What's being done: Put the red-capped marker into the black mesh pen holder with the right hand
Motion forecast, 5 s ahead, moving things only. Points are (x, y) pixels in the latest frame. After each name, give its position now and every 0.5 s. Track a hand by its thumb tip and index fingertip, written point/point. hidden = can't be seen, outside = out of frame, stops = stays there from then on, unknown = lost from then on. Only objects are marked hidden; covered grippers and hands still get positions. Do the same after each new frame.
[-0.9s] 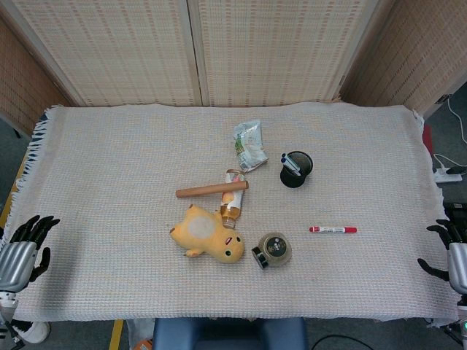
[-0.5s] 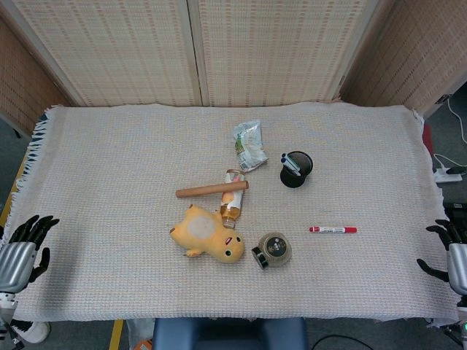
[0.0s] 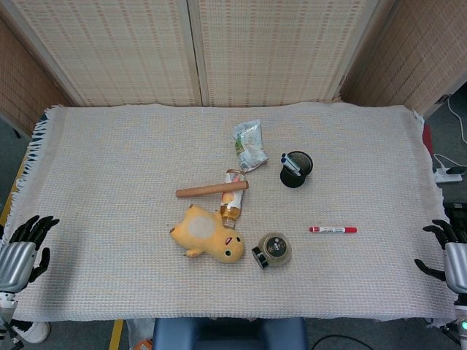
red-capped marker: (333, 230) (333, 230) (333, 230) (333, 230) (333, 230) (333, 229) (333, 229) (332, 228) (332, 227) (327, 227) (317, 213)
right robot hand: (415, 260)/(423, 228) (410, 260)/(417, 228) (376, 239)/(374, 206) (336, 239)/(331, 211) (319, 237)/(315, 217) (317, 233)/(317, 221) (318, 232)/(319, 222) (319, 232)/(320, 223) (318, 231)/(320, 223) (312, 230)/(316, 223) (303, 216)/(308, 207)

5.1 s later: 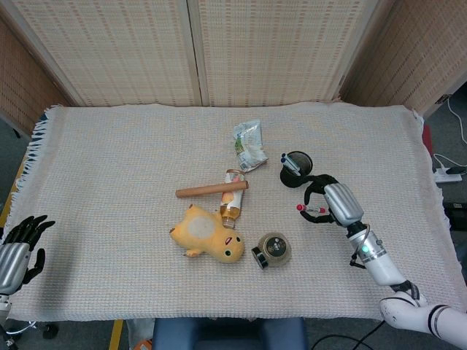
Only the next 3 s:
red-capped marker: (314, 209) (313, 170) (300, 156) (292, 158) (293, 166) stops
right robot hand: (301, 212)/(306, 203) (304, 170)/(310, 162) (293, 154)/(298, 146) (292, 162)/(287, 143) (293, 166)/(282, 136) (325, 165)/(315, 144) (404, 236)/(398, 217)

